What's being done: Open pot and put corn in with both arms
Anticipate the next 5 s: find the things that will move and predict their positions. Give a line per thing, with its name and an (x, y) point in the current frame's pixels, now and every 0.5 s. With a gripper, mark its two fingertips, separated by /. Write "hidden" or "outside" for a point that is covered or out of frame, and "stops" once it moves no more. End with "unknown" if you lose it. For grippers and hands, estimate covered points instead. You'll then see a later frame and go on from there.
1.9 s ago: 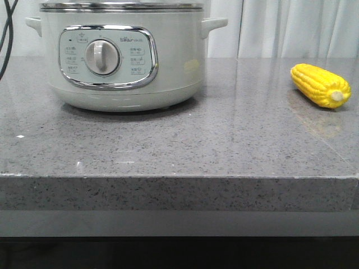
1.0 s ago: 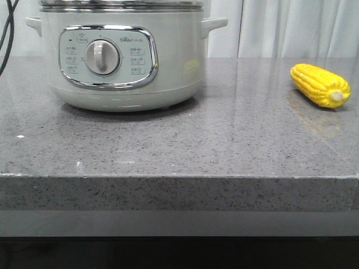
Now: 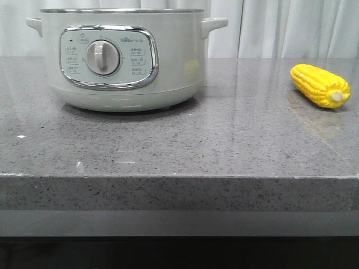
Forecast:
yellow corn cob: (320, 86) (320, 86) (320, 86) (320, 86) (320, 86) (322, 86) (325, 58) (324, 8) hidden hidden (148, 5)
robot's right gripper: outside outside outside outside (320, 41)/outside (307, 87)/(343, 87) (316, 68)/(341, 68) outside outside outside outside

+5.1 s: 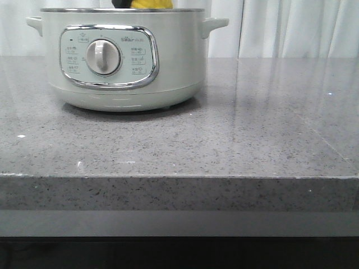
robot's right gripper: outside (135, 16)/(158, 16) outside outside outside outside stops

